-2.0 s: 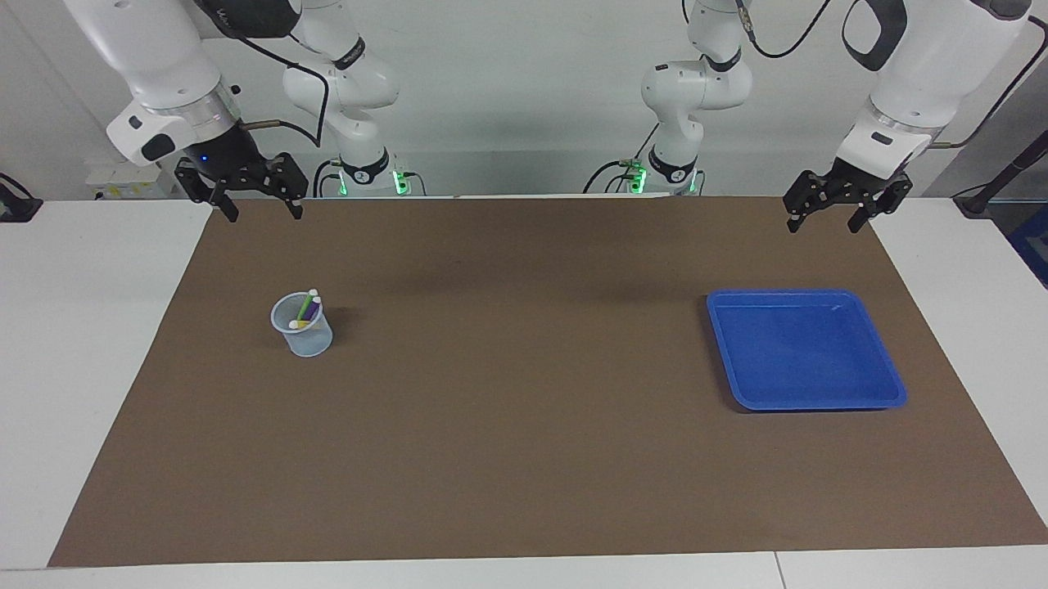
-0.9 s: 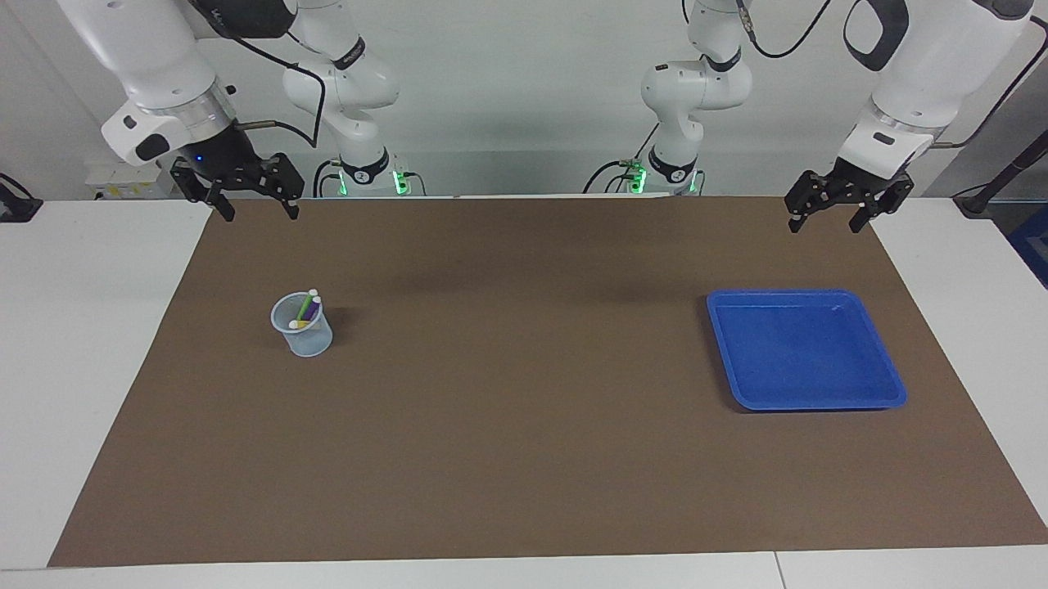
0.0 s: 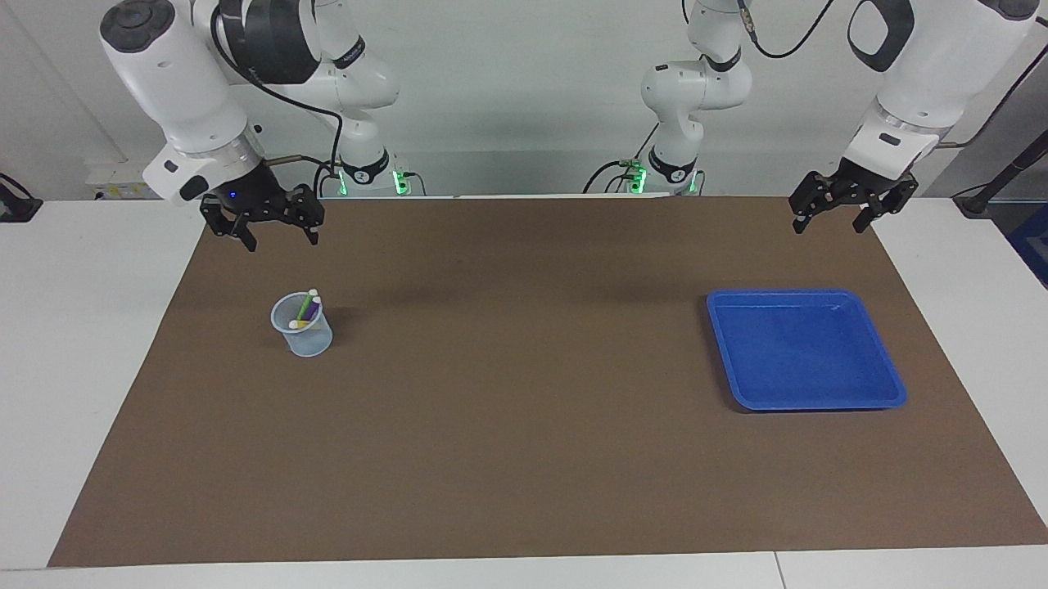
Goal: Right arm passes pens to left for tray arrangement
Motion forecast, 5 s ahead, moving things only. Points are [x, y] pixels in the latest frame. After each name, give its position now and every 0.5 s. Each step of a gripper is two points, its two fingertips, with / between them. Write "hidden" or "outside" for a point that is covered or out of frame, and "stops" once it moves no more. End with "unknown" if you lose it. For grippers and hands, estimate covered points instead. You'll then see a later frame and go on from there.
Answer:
yellow pen: [303, 332] [303, 332] [303, 332] [303, 332] [303, 332] [303, 332] [303, 332] [303, 331] [302, 328] [292, 310] [283, 293]
robot's left gripper: [802, 228]/[858, 227] [809, 229]/[864, 227] [806, 230]/[861, 227] [805, 230]/[860, 227] [804, 230]/[858, 227] [802, 230]/[856, 227] [805, 231]/[857, 228] [804, 233]/[854, 229] [792, 235]/[843, 231] [787, 234]/[836, 231] [780, 233]/[825, 230]
robot's right gripper: [256, 247]/[313, 241] [252, 294]/[308, 282] [241, 320]/[295, 302] [257, 339]/[295, 327] [261, 331]/[298, 326] [272, 326]/[307, 325] [283, 325]/[308, 324] [285, 326]/[305, 325] [291, 327]/[300, 326] [288, 321]/[297, 321] [261, 288]/[271, 285]

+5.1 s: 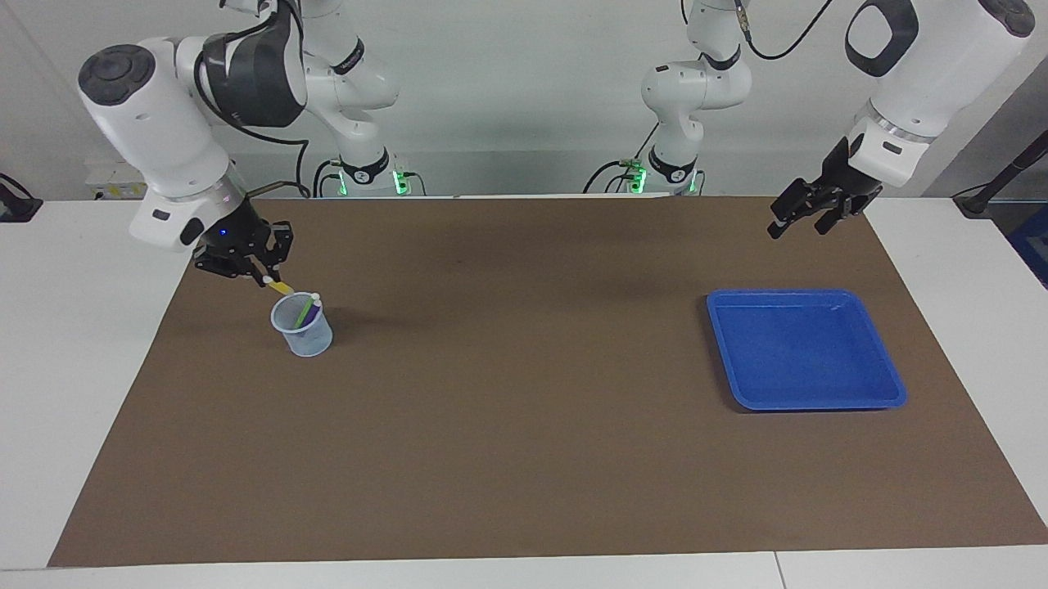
yellow pen: [283, 290] [359, 274] [452, 272] [528, 274] [573, 277] [596, 272] [594, 273] [591, 276] stops
robot's left gripper: [776, 234]/[819, 230] [751, 243]/[778, 236] [730, 259]/[735, 244] [698, 274]/[682, 251] [652, 278]/[628, 250] [618, 270]/[592, 244] [608, 275]/[582, 250] [605, 287]/[578, 262] [600, 289]/[578, 268] [588, 285]/[574, 272] [581, 281]/[575, 275]
robot's right gripper: [264, 283]/[275, 279] [341, 269]/[351, 266] [427, 267]/[435, 267] [505, 265]/[511, 267] [549, 265]/[553, 267] [566, 258]/[570, 260] [564, 260]/[568, 262] stops

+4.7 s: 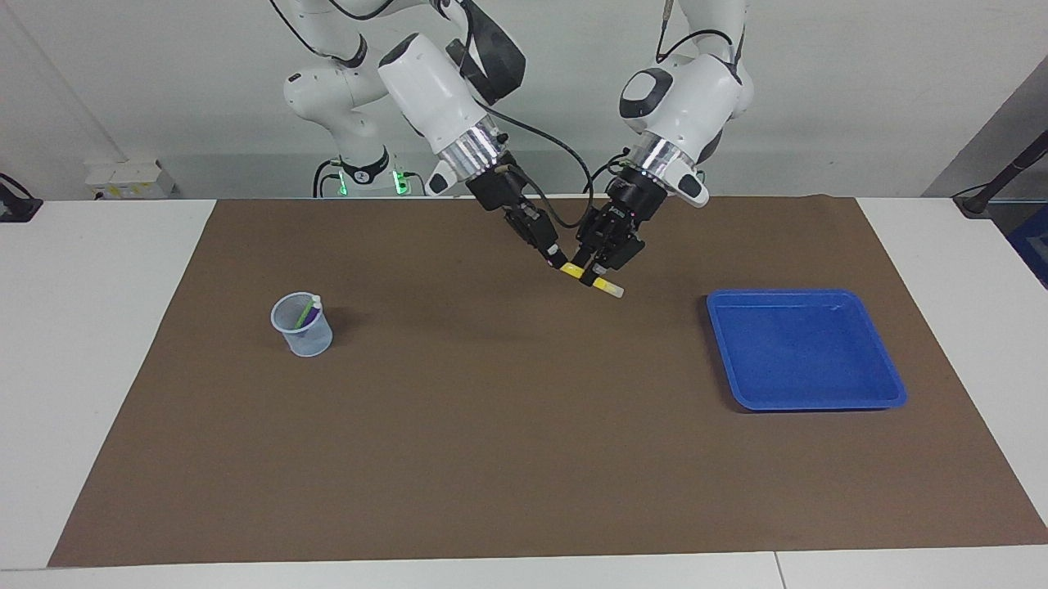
yellow pen: [588, 278] [585, 277] [581, 275] [578, 274] [593, 261] [626, 252] [679, 256] [721, 272] [736, 298] [739, 327] [753, 339]
robot's left gripper: [586, 283]/[574, 272] [579, 280]/[575, 276] [578, 280]/[574, 275] [574, 278]/[570, 273] [579, 261]/[580, 257] [612, 249]/[618, 247] [675, 252]/[683, 252] [712, 263]/[721, 264] [732, 294]/[740, 294] [729, 322]/[737, 322] [742, 335]/[750, 335]
robot's right gripper: [558, 264]/[562, 266] [556, 264]/[561, 265] [556, 264]/[561, 265] [531, 256]/[556, 262] [443, 257]/[484, 259] [367, 269]/[418, 264] [302, 287]/[354, 275] [298, 303]/[345, 289] [295, 307]/[335, 295] [293, 314]/[328, 305] [299, 313]/[323, 308]

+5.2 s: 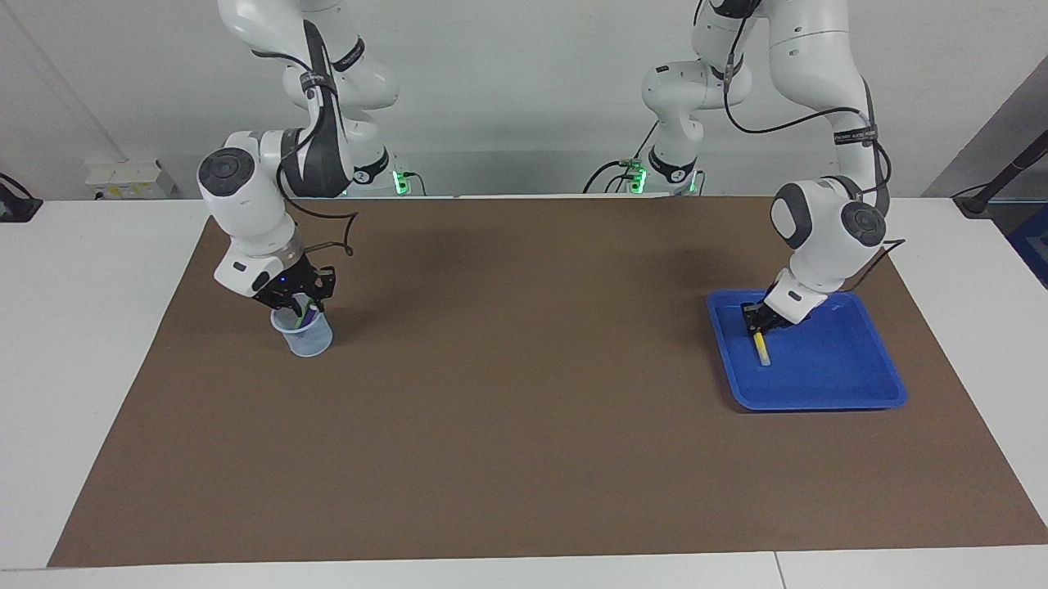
purple pen: [309, 324] [308, 322] [306, 308] [310, 279] [386, 275] [454, 290] [505, 298] [549, 299] [570, 296] [575, 294] [578, 292]
robot's left gripper: [751, 335]/[759, 335] [755, 338]/[763, 338] [752, 345]/[770, 345] [745, 346]/[775, 343] [751, 330]/[783, 326] [737, 323]/[758, 306] [715, 324]/[717, 297] [688, 342]/[670, 308] [629, 331]/[615, 296] [619, 329]/[603, 293] [578, 322]/[566, 291]
robot's right gripper: [301, 314]/[321, 309] [299, 311]/[309, 309] [290, 298]/[300, 295] [293, 264]/[303, 260] [371, 257]/[381, 254] [437, 271]/[446, 269] [489, 276]/[497, 275] [536, 274]/[543, 274] [555, 274]/[563, 274] [560, 272]/[567, 272] [564, 269]/[571, 269]

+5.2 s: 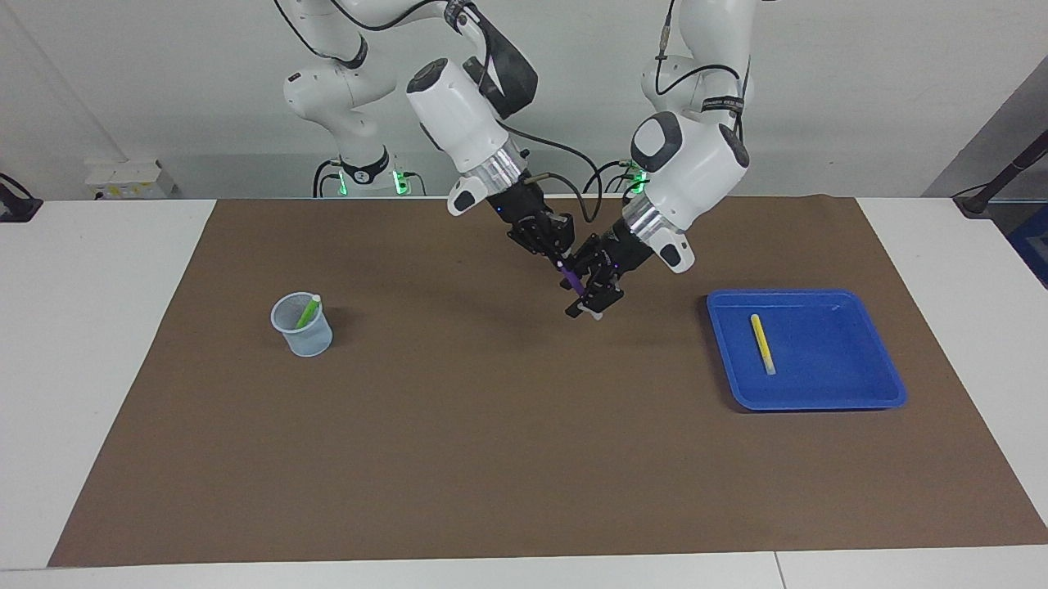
purple pen: [580, 291] [580, 291] [580, 288] [580, 286] [577, 282] [598, 274] [661, 274] [739, 280] [792, 295] [805, 321] [810, 339]
robot's left gripper: [571, 315]/[564, 289] [571, 305]/[568, 280] [575, 302]/[572, 283] [576, 297]/[575, 290] [573, 292]/[572, 286] [584, 283]/[586, 278] [655, 278]/[660, 275] [740, 285]/[747, 285] [789, 298]/[797, 298] [796, 323]/[804, 323] [806, 342]/[814, 341]
robot's right gripper: [565, 268]/[572, 268] [565, 268]/[573, 268] [565, 268]/[572, 268] [564, 269]/[572, 269] [561, 269]/[574, 268] [482, 277]/[522, 275] [393, 278]/[441, 272] [330, 283]/[378, 266] [308, 297]/[349, 279] [310, 302]/[343, 288] [304, 305]/[332, 293]

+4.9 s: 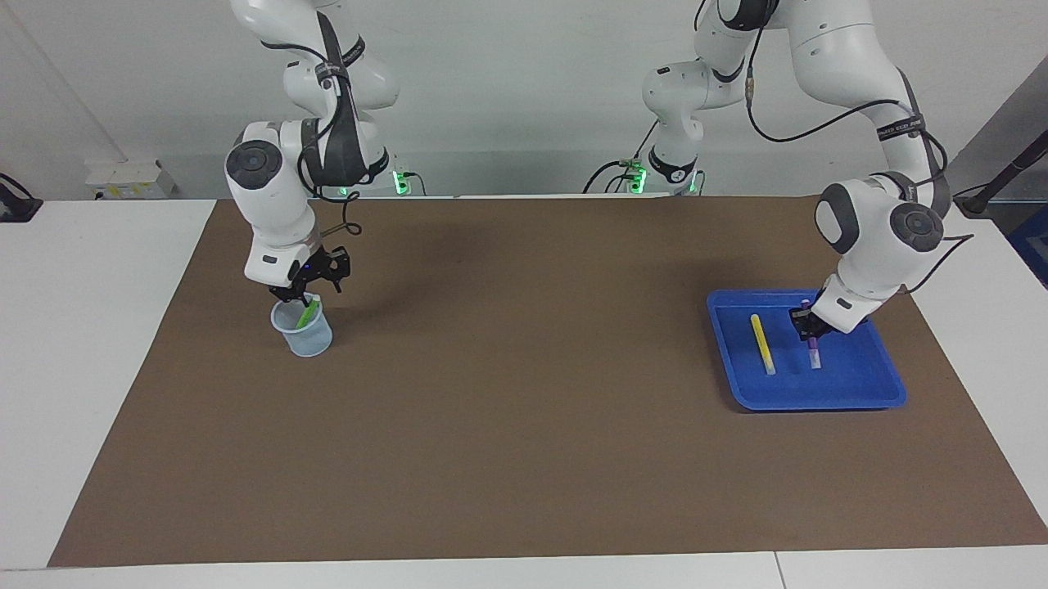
green pen: [306, 317] [306, 317] [303, 317] [292, 314] [276, 314] [291, 303] [341, 283] [414, 270] [487, 275] [537, 282] [561, 290]
robot's left gripper: [805, 338]/[814, 338] [803, 351]/[811, 351] [800, 354]/[810, 354] [776, 353]/[804, 351] [782, 347]/[823, 345] [776, 341]/[814, 338] [749, 335]/[775, 321] [731, 335]/[735, 305] [684, 330]/[683, 293] [641, 313]/[636, 276] [602, 312]/[595, 276]
robot's right gripper: [307, 304]/[337, 290] [306, 304]/[324, 296] [302, 303]/[313, 298] [276, 294]/[285, 290] [253, 293]/[262, 289] [267, 287]/[276, 282] [321, 267]/[330, 262] [388, 250]/[397, 246] [475, 252]/[483, 250] [519, 259]/[526, 258] [541, 267]/[548, 266]

